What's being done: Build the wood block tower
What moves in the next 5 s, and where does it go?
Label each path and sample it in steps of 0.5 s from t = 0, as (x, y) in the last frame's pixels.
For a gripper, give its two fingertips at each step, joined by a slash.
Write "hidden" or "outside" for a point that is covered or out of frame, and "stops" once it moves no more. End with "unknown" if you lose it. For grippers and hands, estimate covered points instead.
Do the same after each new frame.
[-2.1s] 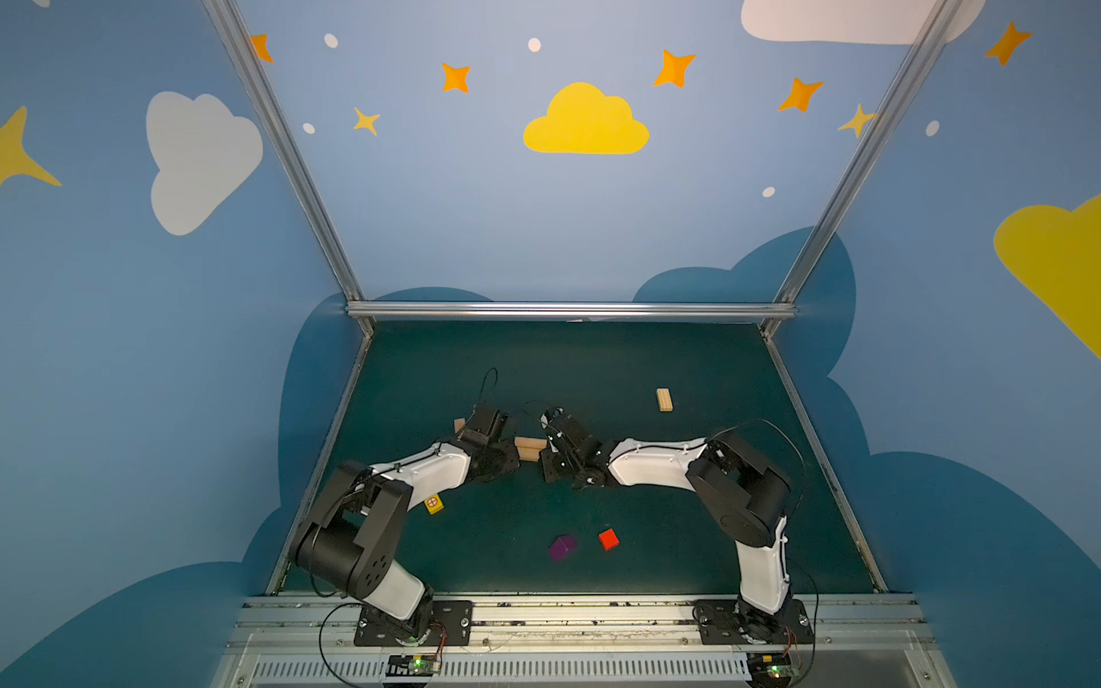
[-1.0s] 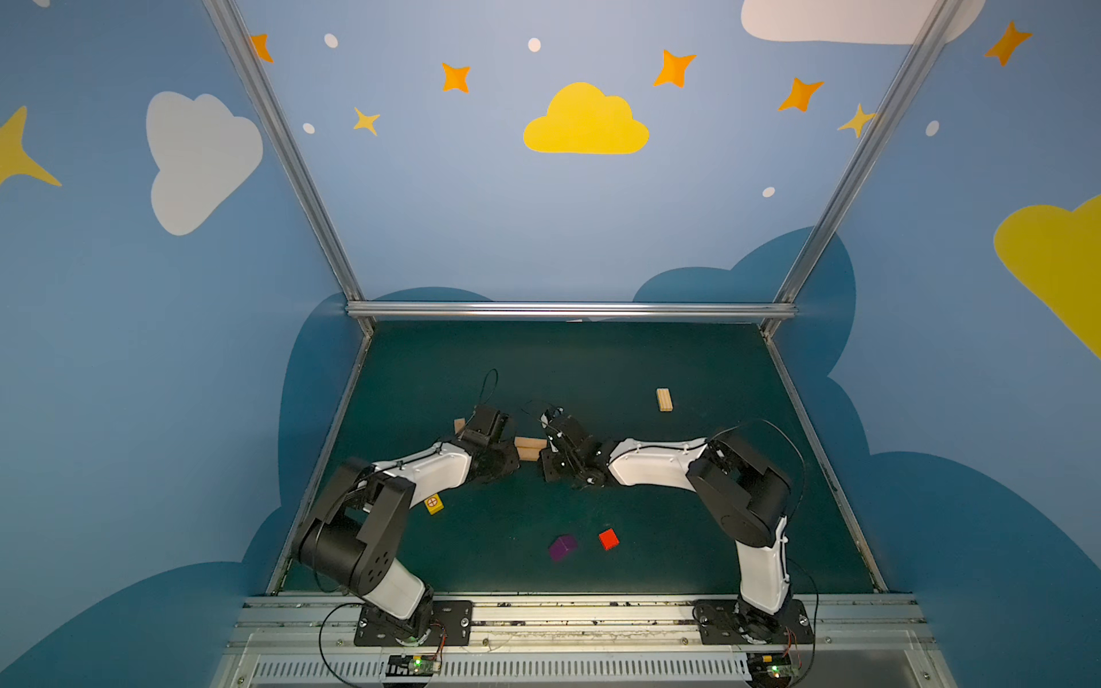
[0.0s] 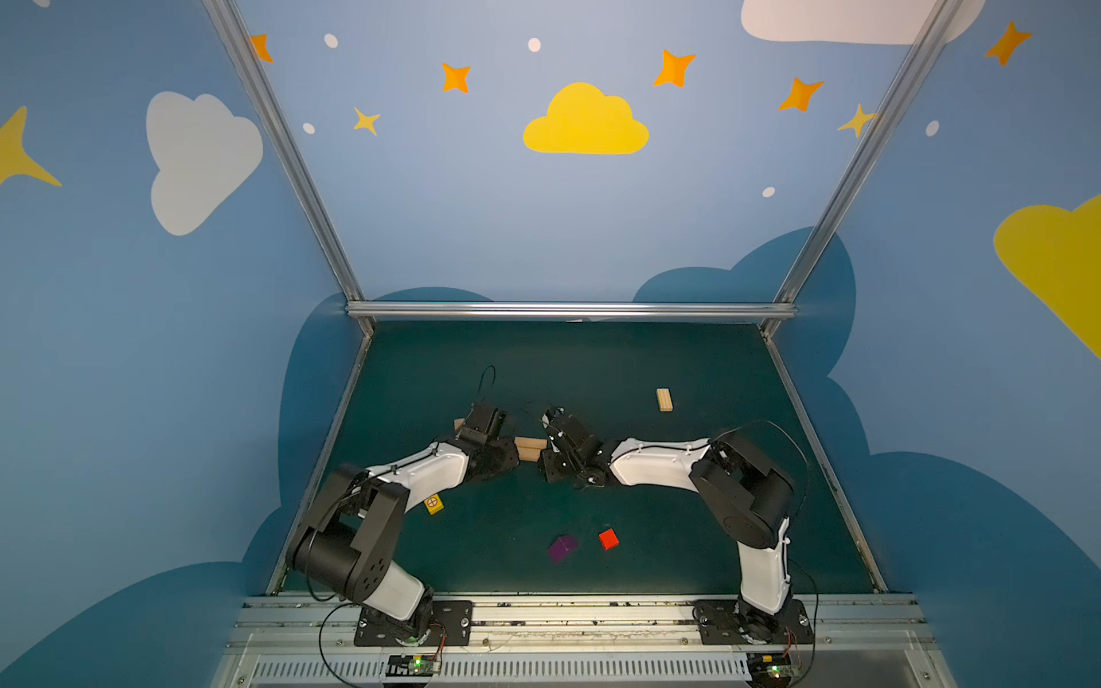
left gripper: (516, 463)/(514, 454) (512, 446)/(511, 433) (517, 407)/(522, 384) (541, 452)/(559, 429) (543, 506)/(562, 490) (529, 526)/(550, 514) (523, 524)/(546, 514) stops
right gripper: (544, 470)/(542, 456) (547, 469)/(543, 454) (563, 471)/(556, 449) (604, 484)/(599, 458) (611, 479)/(607, 455) (597, 475)/(599, 460) (590, 473)/(608, 470) stops

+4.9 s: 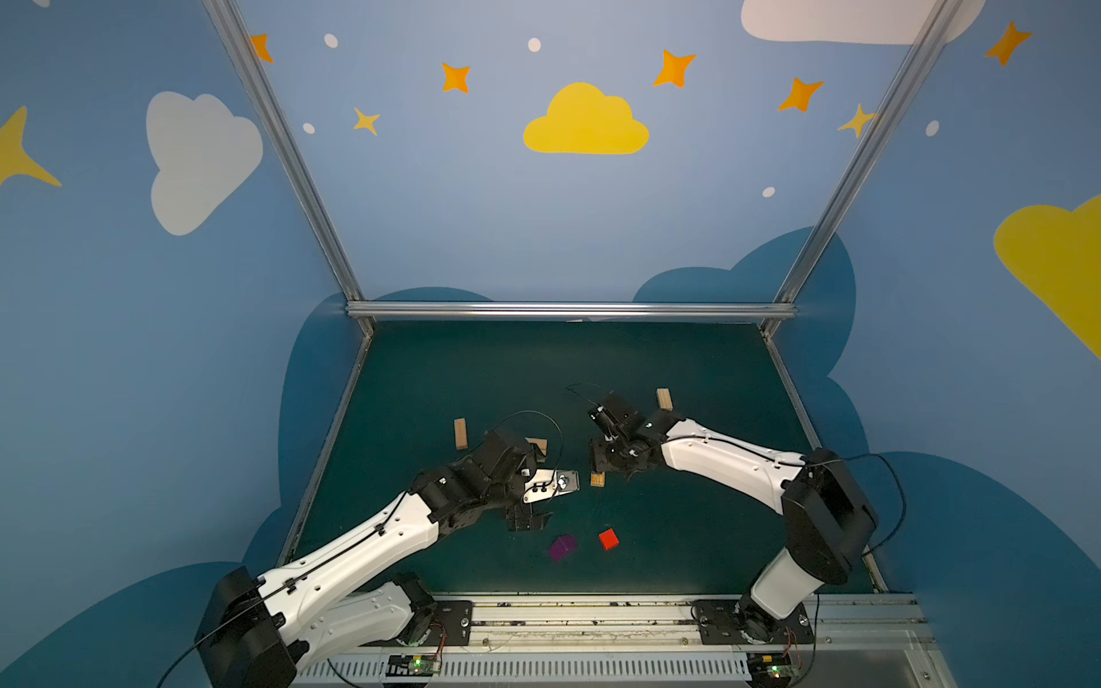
left gripper: (520, 530)/(549, 521) (520, 530)/(549, 521) (520, 527)/(548, 518) (521, 514)/(547, 505) (521, 511)/(547, 503) (521, 511)/(547, 502) (521, 511)/(547, 502) (521, 511)/(547, 502) (520, 506)/(545, 494) (515, 480)/(534, 451) (496, 466)/(499, 434)
right gripper: (594, 470)/(612, 470) (590, 472)/(610, 472) (588, 473)/(609, 473) (587, 473)/(607, 473) (587, 473)/(606, 473) (587, 473)/(605, 472) (587, 473)/(603, 471) (587, 473)/(602, 471) (586, 471)/(602, 468) (585, 460)/(599, 454) (573, 441)/(584, 431)

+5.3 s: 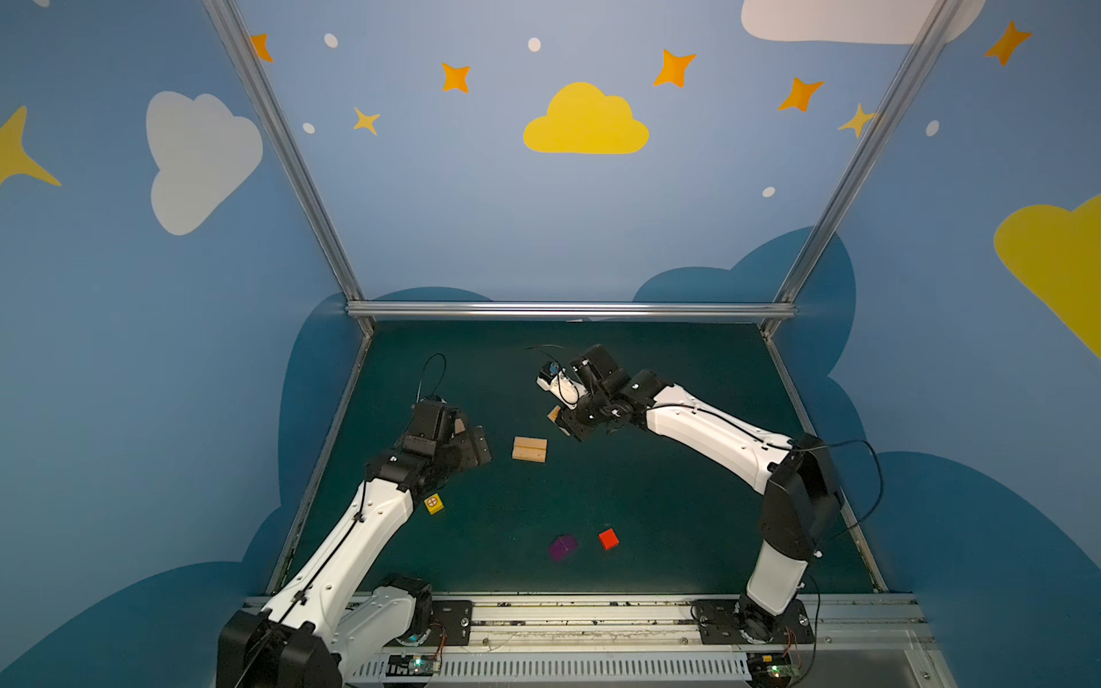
printed wood block: (563, 420) (540, 428) (534, 436) stops
right gripper: (563, 428)/(571, 416) (540, 436)/(545, 423) (534, 442)/(537, 430) stops

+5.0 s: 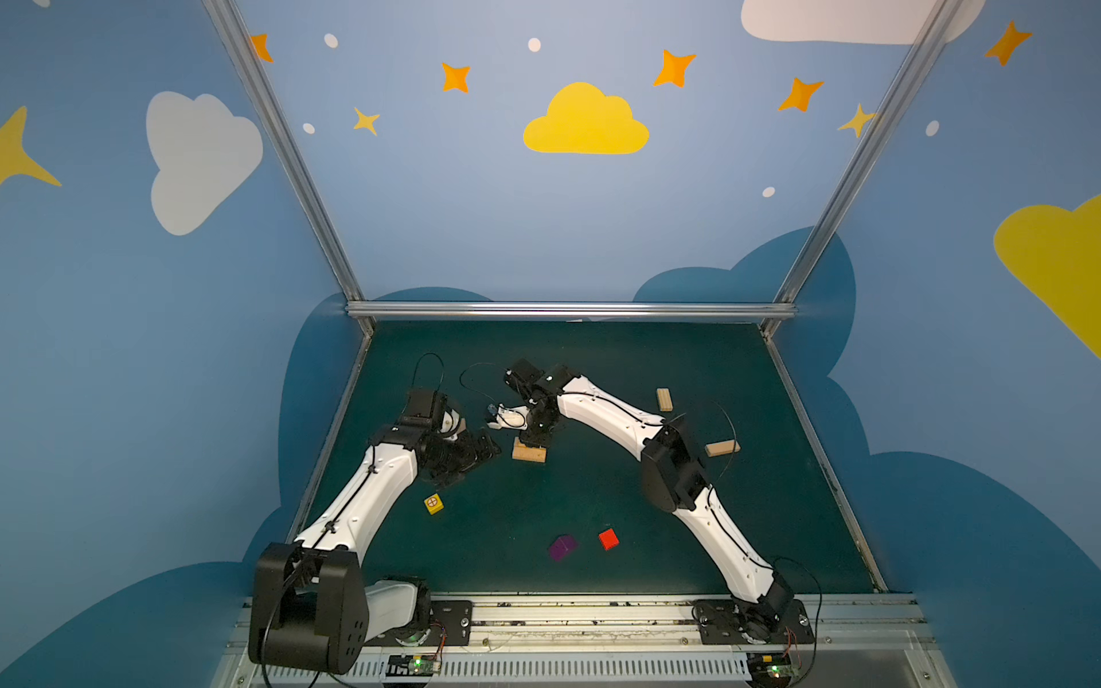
left gripper: (497, 452)/(487, 437) (497, 452)/(487, 437) (497, 452)/(487, 437) (491, 448)/(483, 431) (492, 448)/(486, 427) (527, 439)/(524, 415) (603, 412)/(603, 384) (627, 392)/(632, 366) (609, 413)/(621, 389) (608, 425)/(624, 402) (613, 432)/(632, 410)
right gripper: (532, 447)/(533, 435) (530, 450)/(533, 433) (529, 452)/(532, 431) (528, 439)/(534, 418) (561, 426)/(559, 405) (615, 423)/(607, 401) (670, 427)/(666, 401) (688, 409)/(686, 387) (675, 396)/(670, 379) (666, 397)/(669, 387) (660, 402)/(674, 399)

